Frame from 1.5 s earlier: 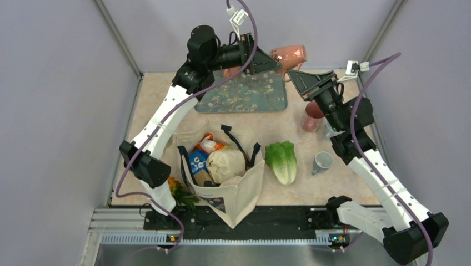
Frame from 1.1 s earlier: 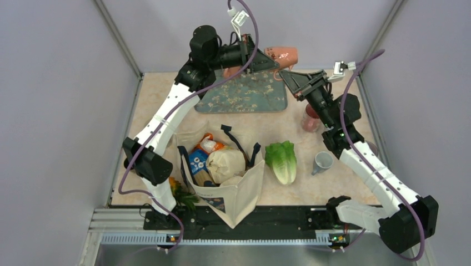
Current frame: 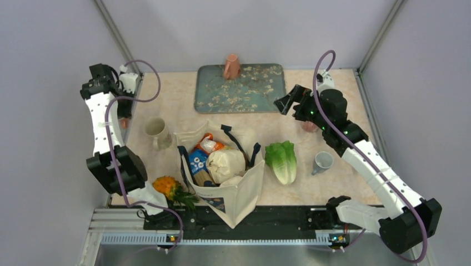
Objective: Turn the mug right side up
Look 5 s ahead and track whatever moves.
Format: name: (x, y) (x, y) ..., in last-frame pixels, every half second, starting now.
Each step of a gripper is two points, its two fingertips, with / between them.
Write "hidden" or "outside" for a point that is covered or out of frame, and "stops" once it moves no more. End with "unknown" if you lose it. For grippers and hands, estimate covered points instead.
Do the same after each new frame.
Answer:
pink mug with dark print: (124, 121) (134, 134) (135, 136) (135, 136) (135, 136) (135, 136) hidden hidden (135, 136) stops
robot's left gripper: (129, 117)/(131, 117) (136, 136)/(137, 136) (137, 137)/(146, 139) (131, 128)/(142, 129) (135, 129)/(146, 130) (138, 130)/(149, 131) (143, 120)/(154, 120) (184, 79)/(194, 81) (221, 69)/(231, 70) (223, 68)/(229, 70) (231, 73)/(232, 73)
robot's right gripper: (275, 101)/(293, 106) (275, 103)/(293, 108) (275, 104)/(293, 109) (247, 78)/(267, 82) (221, 67)/(231, 72) (223, 70)/(231, 75) (228, 74)/(234, 79) (237, 77)/(244, 81) (246, 70)/(257, 72) (255, 75)/(267, 76) (262, 70)/(275, 71)

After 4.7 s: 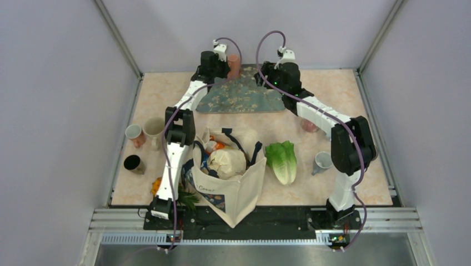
salmon pink mug: (233, 67) (236, 73) (238, 78) (239, 75) (247, 67) (261, 73) (275, 79) (287, 87) (288, 102) (290, 116) (290, 118)
robot's left gripper: (229, 69)/(230, 69) (232, 78)/(233, 78) (232, 87)/(236, 88) (234, 88)/(236, 88) (242, 72)/(243, 72) (268, 76)/(270, 76) (268, 82)/(272, 80) (229, 82)/(246, 92) (185, 94)/(205, 99) (183, 94)/(203, 100) (164, 90)/(188, 98)
robot's right gripper: (256, 75)/(268, 75) (266, 71)/(280, 72) (271, 72)/(286, 73) (273, 72)/(293, 72) (277, 77)/(291, 80) (275, 67)/(279, 71) (276, 69)/(276, 69) (281, 89)/(282, 89) (284, 122)/(285, 122) (283, 126)/(290, 121) (284, 100)/(304, 89)

